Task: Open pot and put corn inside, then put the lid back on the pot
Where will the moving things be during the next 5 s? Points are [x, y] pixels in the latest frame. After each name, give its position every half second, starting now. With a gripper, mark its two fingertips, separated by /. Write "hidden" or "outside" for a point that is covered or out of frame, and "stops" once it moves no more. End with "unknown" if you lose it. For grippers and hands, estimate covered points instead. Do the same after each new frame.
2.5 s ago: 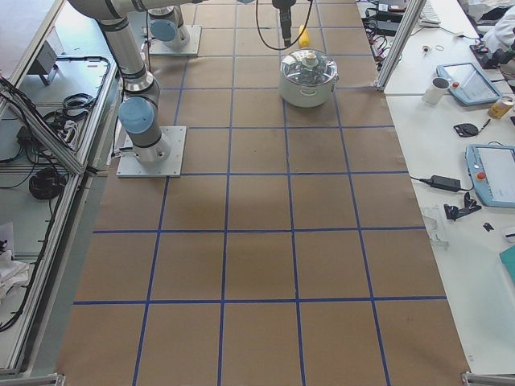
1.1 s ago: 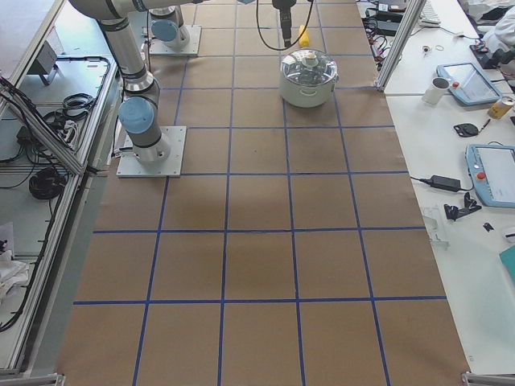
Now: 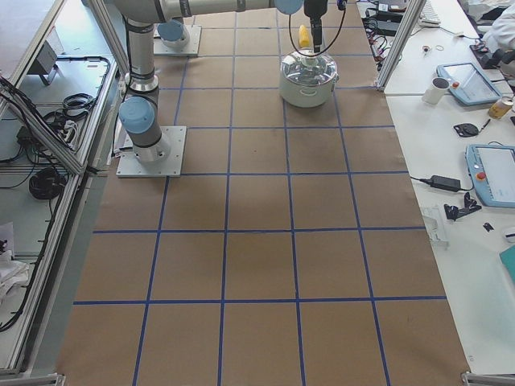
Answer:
glass pot lid: [309, 66] [309, 66] [309, 66] [309, 66] [309, 66] [309, 64] [310, 60] [308, 52] [294, 52] [276, 56] [272, 56]
yellow corn cob: [303, 36] hidden hidden hidden hidden hidden hidden hidden hidden [315, 23] [316, 30]
robot's left gripper: outside [288, 7]/[305, 8] [288, 21]/[303, 21] [294, 27]/[309, 26] [296, 31]/[311, 31] [297, 37]/[312, 37] [296, 40]/[312, 40] [295, 43]/[310, 44] [298, 42]/[305, 42] [304, 33]/[312, 33] [318, 26]/[326, 25]
robot's right gripper: [315, 39]/[317, 53] [314, 49]/[315, 61] [314, 55]/[315, 68] [313, 57]/[314, 69] [313, 60]/[314, 69] [314, 61]/[314, 68] [314, 57]/[315, 64] [312, 45]/[314, 52] [296, 41]/[297, 48] [280, 46]/[281, 54] [277, 46]/[278, 53]

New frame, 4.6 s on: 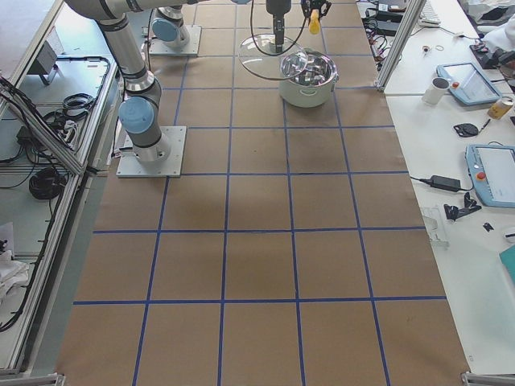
glass pot lid: [273, 56] [272, 56] [271, 55] [271, 55] [271, 55] [271, 56] [272, 56] [272, 56] [279, 57] [294, 57] [304, 58]
yellow corn cob: [315, 23] [316, 32] [318, 41] [318, 48] [317, 54] [316, 61] [311, 68] [307, 75] [304, 78] stops
robot's left gripper: [308, 30]/[316, 30] [318, 28]/[326, 27] [312, 46]/[320, 46] [313, 57]/[321, 56] [313, 61]/[321, 61] [311, 66]/[319, 65] [308, 69]/[315, 69] [304, 68]/[319, 67] [303, 57]/[324, 57] [311, 26]/[331, 23] [307, 6]/[327, 4]
robot's right gripper: [279, 46]/[280, 54] [277, 45]/[278, 53] [277, 45]/[278, 53] [277, 45]/[278, 53] [277, 45]/[278, 53] [277, 45]/[278, 53] [277, 45]/[278, 53] [277, 46]/[278, 53] [278, 46]/[280, 53] [292, 47]/[294, 54] [311, 50]/[313, 56]

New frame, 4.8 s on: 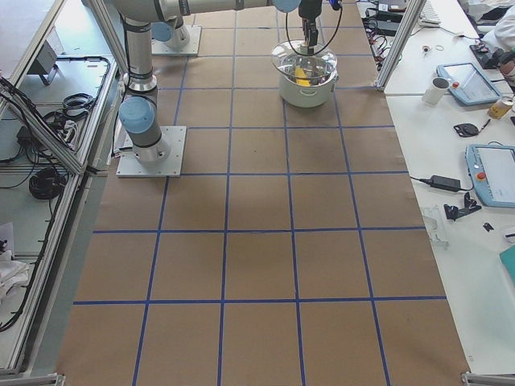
robot's left gripper: [310, 13]/[330, 11] outside outside outside outside outside outside outside outside outside outside
robot's right gripper: [308, 49]/[311, 55] [315, 50]/[315, 56] [316, 52]/[317, 59] [314, 57]/[315, 64] stops

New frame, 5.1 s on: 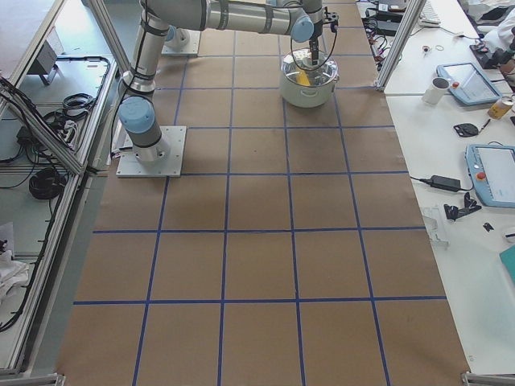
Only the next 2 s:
robot's right gripper: [315, 61]/[316, 67] [314, 62]/[315, 69] [314, 63]/[315, 70] [315, 52]/[316, 64] [295, 37]/[295, 50]

